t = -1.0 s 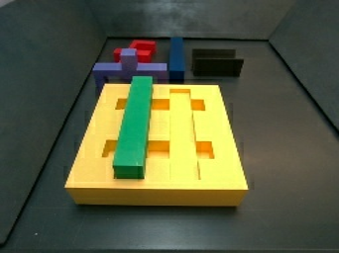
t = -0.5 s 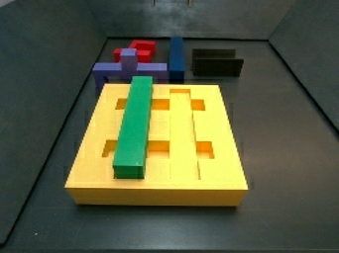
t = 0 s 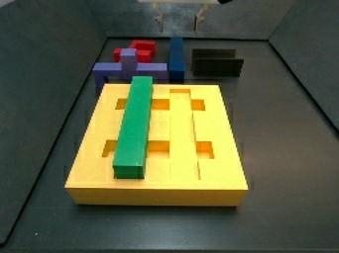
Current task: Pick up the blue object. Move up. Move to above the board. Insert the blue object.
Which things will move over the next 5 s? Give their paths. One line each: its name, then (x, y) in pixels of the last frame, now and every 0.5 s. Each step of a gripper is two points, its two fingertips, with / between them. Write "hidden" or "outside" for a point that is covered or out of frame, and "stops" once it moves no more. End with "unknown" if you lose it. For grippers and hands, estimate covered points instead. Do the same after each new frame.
blue rectangular bar: (177, 60) (177, 60) (177, 60) (174, 60) (173, 59) (173, 54) (174, 44) (174, 7) hidden hidden hidden
robot gripper: (161, 32)/(195, 32) (158, 51)/(191, 51) (159, 55)/(191, 56) (166, 55)/(182, 55) (165, 55)/(181, 55) (164, 50)/(180, 50) (165, 40)/(182, 40) outside outside outside outside

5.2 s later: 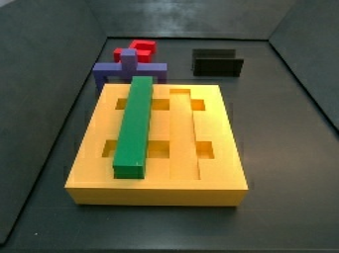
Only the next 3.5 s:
blue rectangular bar: hidden (172, 3) (186, 46) (188, 96) (186, 108) (186, 120) (186, 126) (186, 130)
robot gripper: outside outside (167, 31)/(203, 32) (170, 81)/(204, 83) (170, 97)/(202, 100) (170, 109)/(201, 112) (170, 114)/(200, 116) (169, 117)/(199, 118)

